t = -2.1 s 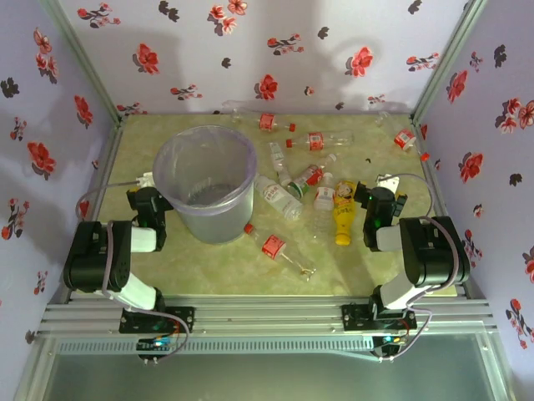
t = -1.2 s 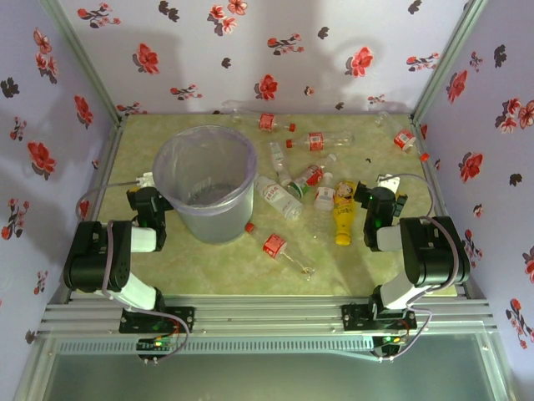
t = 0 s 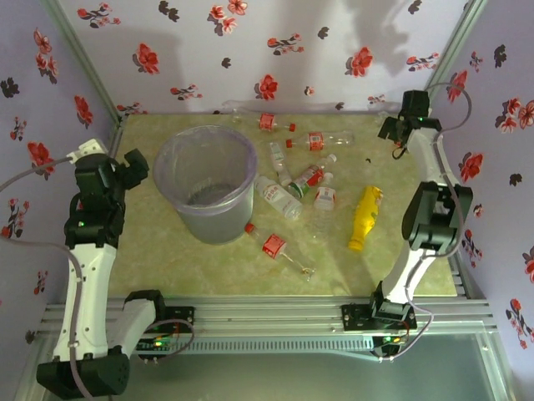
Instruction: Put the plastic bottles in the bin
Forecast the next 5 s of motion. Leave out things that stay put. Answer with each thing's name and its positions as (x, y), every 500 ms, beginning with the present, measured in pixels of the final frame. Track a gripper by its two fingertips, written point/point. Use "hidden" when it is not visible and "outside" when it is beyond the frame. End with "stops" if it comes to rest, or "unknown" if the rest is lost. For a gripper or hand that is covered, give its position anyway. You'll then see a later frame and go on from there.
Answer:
clear cola bottle with red label and cap: (401, 136) (401, 136) (401, 136) (401, 136) (401, 136) (397, 138) (387, 142) (375, 139) (359, 130) (330, 136) (293, 138)
yellow bottle: (365, 217) (367, 218) (368, 218) (358, 215) (354, 214) (361, 215) (368, 218) (367, 218) (362, 216) stops
robot's left gripper: (101, 172)/(132, 155) (122, 172)/(151, 158) (127, 168)/(155, 153) (128, 166)/(155, 151) (130, 165)/(156, 150) (133, 165)/(158, 149) (133, 165)/(158, 150) (132, 165)/(157, 150) (178, 151)/(202, 142) (258, 129)/(279, 124) (289, 124)/(307, 119)
robot's right gripper: (389, 134)/(417, 145) (387, 124)/(412, 134) (384, 137)/(408, 147) (373, 149)/(397, 157) (394, 111)/(420, 119) (387, 121)/(408, 132) (373, 143)/(394, 151) (377, 150)/(391, 153) (362, 137)/(379, 140) (313, 153)/(327, 152) (295, 164)/(305, 161)

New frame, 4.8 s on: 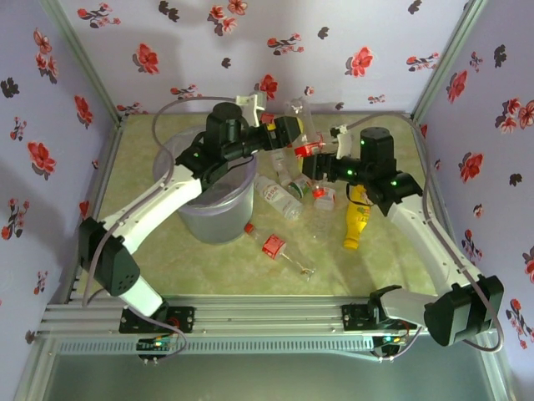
clear cola bottle with red label and cap: (306, 145) (274, 128) (242, 112) (216, 104) (214, 130) (212, 156) (211, 178) stops
yellow bottle: (358, 215) (359, 215) (359, 215) (360, 215) (360, 215) (360, 215) (361, 216) (361, 216) (360, 216) (363, 210) (344, 178)
robot's left gripper: (281, 128)/(301, 123) (298, 122)/(308, 119) (292, 103)/(300, 101) (187, 77)/(198, 76) (183, 118)/(195, 117) (204, 152)/(215, 151) (207, 159)/(223, 158) (203, 158)/(226, 157) (201, 144)/(225, 143) (192, 129)/(216, 127) (225, 119)/(250, 118)
robot's right gripper: (300, 162)/(311, 160) (294, 162)/(304, 159) (304, 156)/(325, 154) (345, 159)/(373, 168) (362, 181)/(391, 191) (361, 205)/(388, 216) (356, 216)/(381, 229) (350, 222)/(375, 234) (348, 229)/(366, 237) (353, 228)/(363, 232) (343, 195)/(352, 197)

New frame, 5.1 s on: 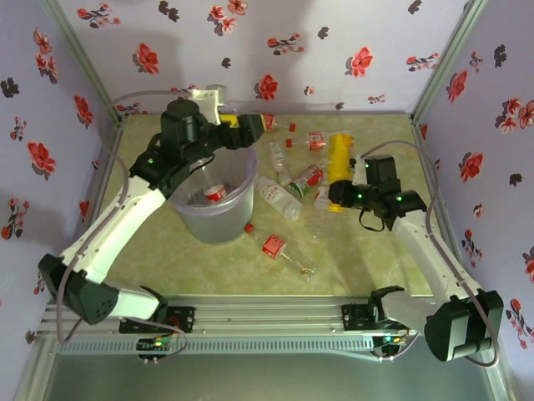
clear cola bottle with red label and cap: (209, 181) (209, 181) (209, 181) (209, 181) (209, 181) (209, 181) (207, 182) (204, 187) (202, 191) stops
yellow bottle: (339, 170) (308, 165) (295, 161) (275, 140) (239, 130) (201, 136) (215, 160) (222, 173) (224, 178) stops
clear bottle with white and red label: (324, 207) (324, 207) (324, 207) (324, 207) (324, 207) (324, 207) (324, 207) (324, 207) (324, 207) (329, 201) (337, 192)
robot's left gripper: (237, 119)/(262, 118) (286, 140)/(308, 140) (295, 142)/(310, 142) (286, 127)/(298, 126) (194, 85)/(207, 82) (194, 120)/(208, 116) (217, 150)/(232, 148) (218, 165)/(233, 163) (213, 167)/(239, 163) (205, 144)/(233, 142) (201, 134)/(230, 133)
robot's right gripper: (331, 191)/(340, 192) (301, 184)/(307, 183) (292, 184)/(297, 181) (302, 177)/(321, 173) (326, 179)/(346, 184) (328, 181)/(349, 186) (331, 183)/(353, 191) (332, 200)/(356, 211) (325, 210)/(350, 218) (315, 213)/(339, 219) (328, 214)/(343, 217)

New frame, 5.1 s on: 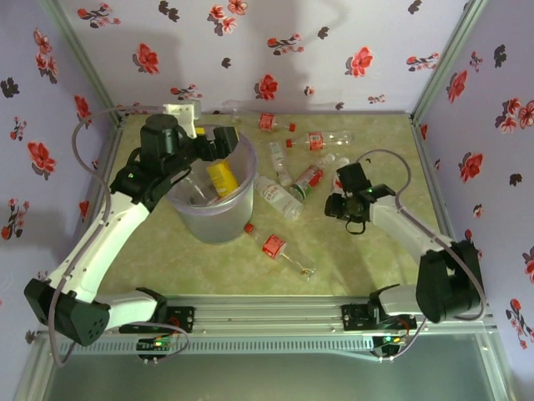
clear bottle with white and red label: (339, 190) (327, 175) (306, 167) (302, 165) (303, 163) (304, 161) (284, 141) (224, 128) (183, 158) (187, 175) (190, 184)
robot's left gripper: (205, 130)/(234, 130) (248, 133)/(273, 133) (275, 137)/(299, 136) (286, 142)/(308, 141) (290, 143)/(311, 143) (297, 143)/(310, 143) (292, 126)/(305, 127) (182, 86)/(200, 86) (171, 143)/(189, 142) (175, 162)/(191, 161) (177, 171)/(196, 169)
robot's right gripper: (331, 210)/(346, 213) (318, 192)/(331, 193) (298, 192)/(308, 189) (296, 190)/(305, 186) (297, 188)/(307, 184) (296, 188)/(309, 182) (313, 185)/(340, 177) (326, 187)/(354, 184) stops

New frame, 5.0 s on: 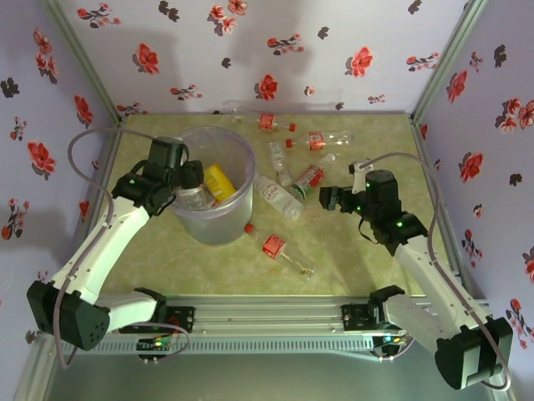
yellow bottle: (220, 185) (213, 188) (207, 191) stops
clear bottle with white and red label: (190, 184) (199, 185) (208, 187) stops
bottle with red and green label: (311, 177) (311, 177) (311, 177) (311, 177) (313, 179) (319, 180) (322, 173) (322, 165) (316, 159) (314, 153) (313, 146)
robot's left gripper: (177, 171)/(196, 169) (175, 173)/(202, 170) (178, 163)/(208, 160) (186, 143)/(218, 140) (196, 137)/(229, 139) (201, 135)/(234, 138) (246, 134)/(276, 141) (285, 151)/(310, 155) (298, 163)/(320, 165) (305, 165)/(321, 166) (310, 157)/(322, 158)
robot's right gripper: (325, 189)/(354, 186) (325, 189)/(354, 186) (323, 189)/(349, 187) (321, 173)/(344, 180) (314, 164)/(334, 174) (317, 170)/(331, 177) (325, 153)/(339, 160) (314, 148)/(326, 154) (309, 139)/(317, 145) (306, 134)/(312, 140) (308, 129)/(318, 140)

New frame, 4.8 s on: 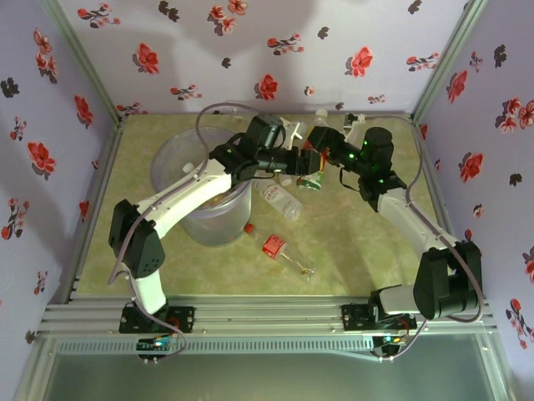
bottle with red and green label: (315, 152) (311, 136) (238, 100) (211, 135) (214, 160) (221, 178) (218, 184) stops
robot's left gripper: (308, 163)/(321, 163) (304, 147)/(316, 148) (226, 109)/(238, 109) (210, 150)/(222, 149) (210, 169)/(225, 168) (207, 160)/(230, 160) (214, 163)/(228, 163) (220, 174)/(234, 173) (214, 164)/(234, 164) (211, 177)/(226, 177) (211, 181)/(227, 180)
robot's right gripper: (306, 132)/(313, 140) (335, 120)/(346, 133) (339, 140)/(353, 155) (336, 156)/(351, 172) (336, 158)/(350, 173) (335, 158)/(350, 174) (335, 159)/(350, 174) (319, 169)/(339, 181) (301, 176)/(325, 178) (280, 171)/(300, 170) (277, 177)/(294, 176)

